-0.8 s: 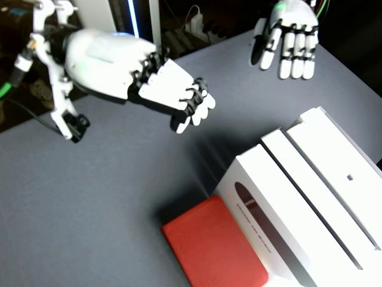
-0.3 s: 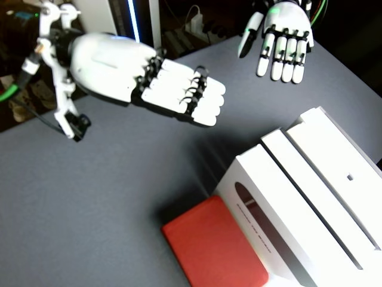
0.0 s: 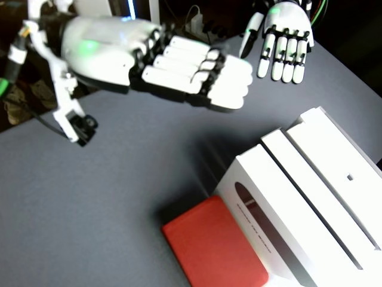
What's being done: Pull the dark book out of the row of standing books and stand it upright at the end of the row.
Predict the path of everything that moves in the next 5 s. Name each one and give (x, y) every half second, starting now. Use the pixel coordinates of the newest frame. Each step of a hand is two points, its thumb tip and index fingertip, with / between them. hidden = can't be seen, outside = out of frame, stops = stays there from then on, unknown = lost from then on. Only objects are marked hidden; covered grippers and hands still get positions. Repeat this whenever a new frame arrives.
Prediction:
dark hardcover book: (297, 210) (297, 210) (297, 210) (297, 210) (297, 210) (297, 210) (296, 208) (290, 198) (275, 174) (248, 144) (222, 132)
left robot hand: (190, 69)/(251, 69) (221, 81)/(292, 88) (245, 114)/(312, 124) (233, 100)/(297, 111) (226, 91)/(289, 104) (238, 106)/(306, 123) (244, 120)/(308, 133) (238, 103)/(304, 118) (224, 80)/(288, 90) (197, 66)/(248, 77) (175, 43)/(218, 60)

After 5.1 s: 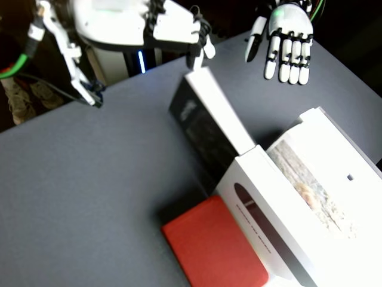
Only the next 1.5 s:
dark hardcover book: (217, 129) (208, 129) (204, 129) (204, 129)
left robot hand: (170, 39)/(212, 56) (174, 30)/(232, 30) (160, 28)/(225, 13) (143, 30)/(210, 6)
right robot hand: (248, 61)/(268, 78) (249, 61)/(271, 77) (258, 55)/(292, 62) (266, 49)/(312, 48)

